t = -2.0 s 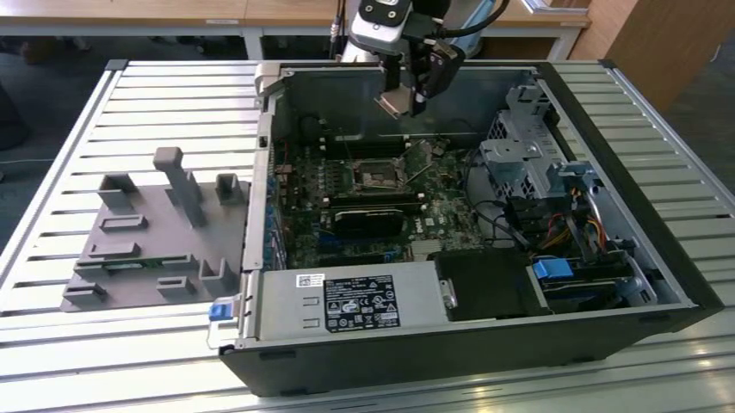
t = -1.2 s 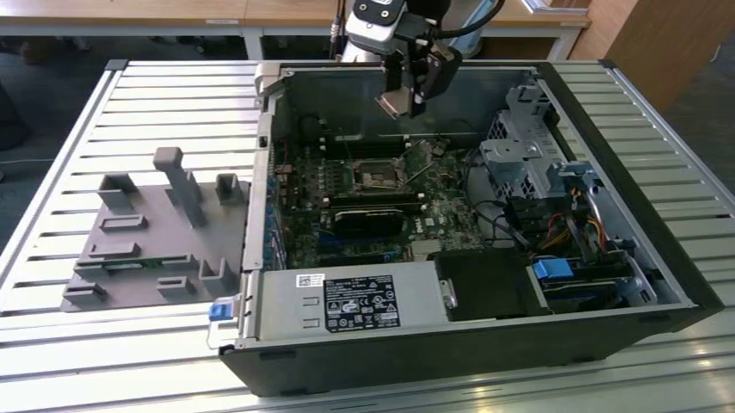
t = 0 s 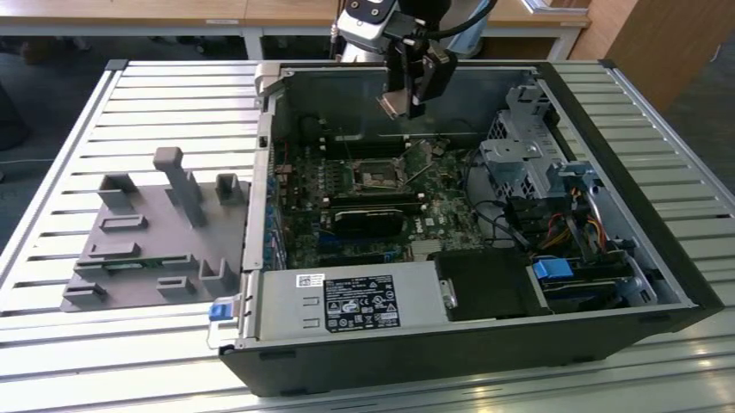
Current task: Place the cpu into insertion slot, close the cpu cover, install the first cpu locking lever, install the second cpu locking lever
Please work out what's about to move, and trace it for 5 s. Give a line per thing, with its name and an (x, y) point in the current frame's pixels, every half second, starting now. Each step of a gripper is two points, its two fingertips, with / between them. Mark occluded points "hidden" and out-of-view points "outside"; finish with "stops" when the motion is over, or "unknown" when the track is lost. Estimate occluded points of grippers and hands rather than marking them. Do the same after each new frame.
gripper: (411, 128)/(394, 106) (411, 129)/(395, 107) (410, 129)/(396, 107) (410, 130)/(397, 107) (410, 130)/(398, 107) (409, 131)/(399, 108) (408, 131)/(400, 108) (406, 132)/(398, 109) (402, 133)/(395, 110) (400, 135)/(393, 112) (398, 138)/(391, 115)

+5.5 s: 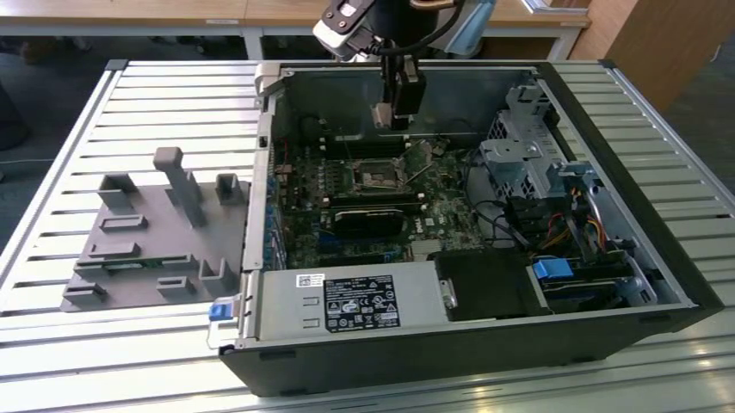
silver CPU chip: (389, 114) (388, 116) (387, 119) (386, 121) (385, 123) (384, 126) (383, 128) (382, 130) (381, 132) stops
gripper: (396, 140)/(390, 117) (395, 142)/(388, 120) (393, 144)/(387, 122) (392, 146)/(386, 124) (391, 148)/(385, 126) (390, 150)/(384, 128) (389, 152)/(383, 129) (388, 154)/(382, 132) (386, 156)/(381, 134) stops

